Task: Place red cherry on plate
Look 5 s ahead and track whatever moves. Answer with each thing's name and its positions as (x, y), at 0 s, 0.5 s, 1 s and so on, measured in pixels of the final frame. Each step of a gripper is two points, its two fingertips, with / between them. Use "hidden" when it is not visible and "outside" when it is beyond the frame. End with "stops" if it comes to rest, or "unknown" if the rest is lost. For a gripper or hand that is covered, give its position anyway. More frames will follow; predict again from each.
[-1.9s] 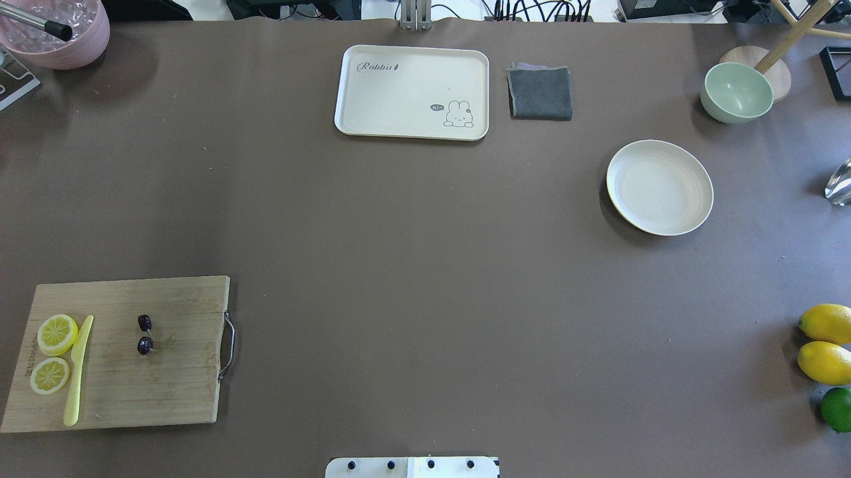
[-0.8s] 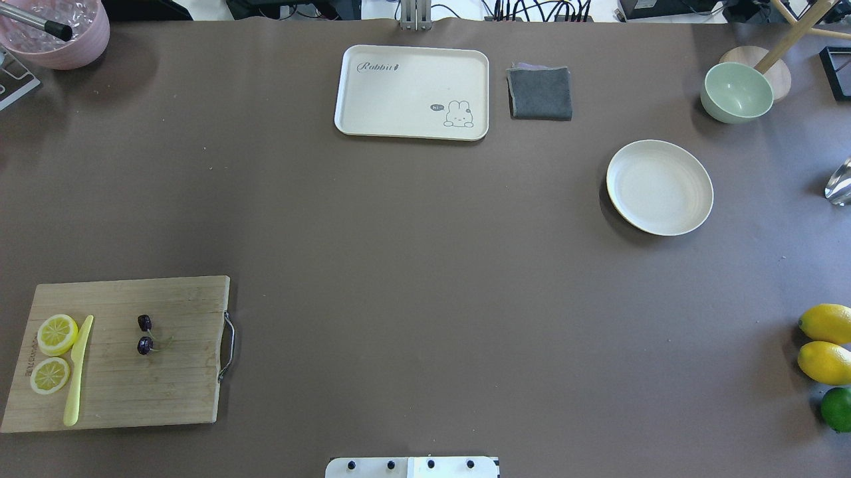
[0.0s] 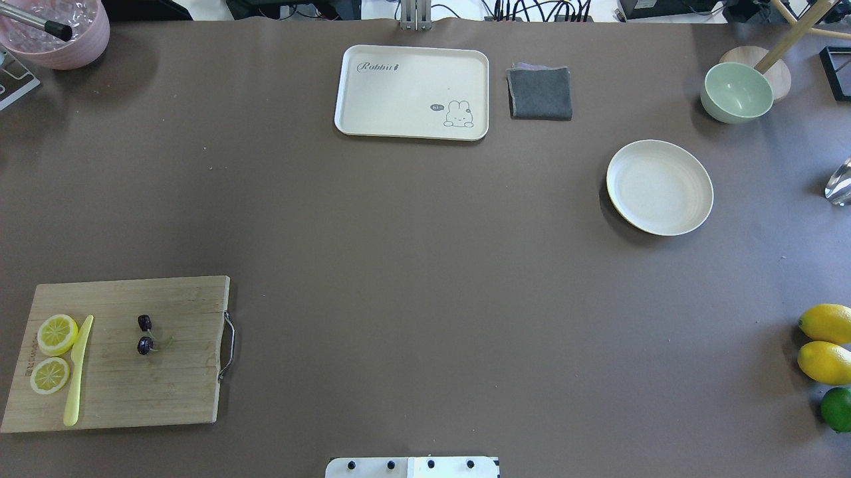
round cream plate: (660, 187) (660, 187) (660, 187) (660, 187) (658, 187) (655, 187) (643, 188) (578, 164) (461, 193) (389, 239) (385, 249)
robot's right gripper: outside outside (770, 199)/(814, 199) (737, 208)/(769, 212) (707, 196)/(733, 200) (692, 196)/(711, 200) (690, 193)/(692, 193) (635, 175)/(636, 176) (510, 207)/(512, 209) (444, 256)/(446, 257) (431, 261)/(443, 266)

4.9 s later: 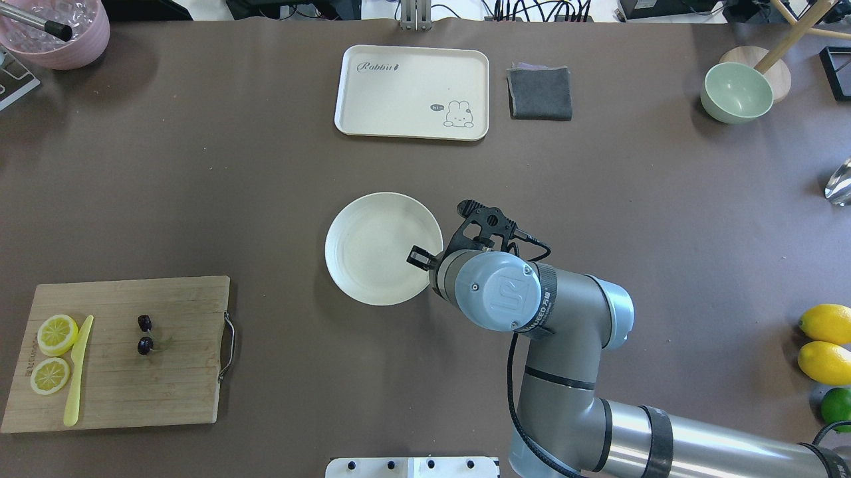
pair of dark red cherries: (145, 335) (145, 335) (145, 335) (145, 335) (145, 335) (145, 335) (145, 335) (145, 335) (138, 335) (147, 329) (206, 304)
robot's left gripper: outside outside outside (55, 230)/(105, 232) (121, 271)/(168, 272) (134, 302)/(167, 303) (135, 314)/(159, 315) (139, 321)/(159, 322) (145, 323)/(156, 323) (161, 313)/(167, 314) (236, 273)/(242, 273)
robot's right gripper: (432, 263)/(442, 268) (437, 218)/(482, 233) (527, 172)/(579, 183) (644, 148)/(699, 153) (741, 150)/(798, 149) (750, 152)/(807, 150) (751, 152)/(808, 150) (751, 153)/(809, 150) (752, 152)/(809, 150) (753, 150)/(810, 149) (764, 146)/(822, 145)

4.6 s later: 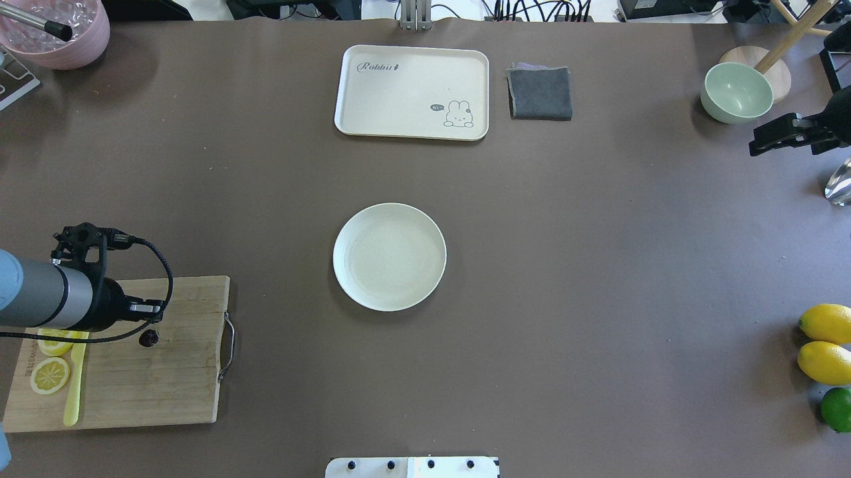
pair of dark red cherries: (150, 327) (229, 295) (308, 264) (369, 245) (378, 258) stops
robot's left gripper: (177, 305)/(183, 305) (268, 255)/(274, 255) (343, 226)/(349, 225) (358, 228)/(381, 224) (318, 214)/(369, 205) (168, 135)/(228, 138) outside/(10, 116) outside outside outside outside
robot's right gripper: (754, 149)/(812, 148) (771, 149)/(830, 148) (794, 165)/outside (808, 184)/outside (831, 191)/outside outside outside stops

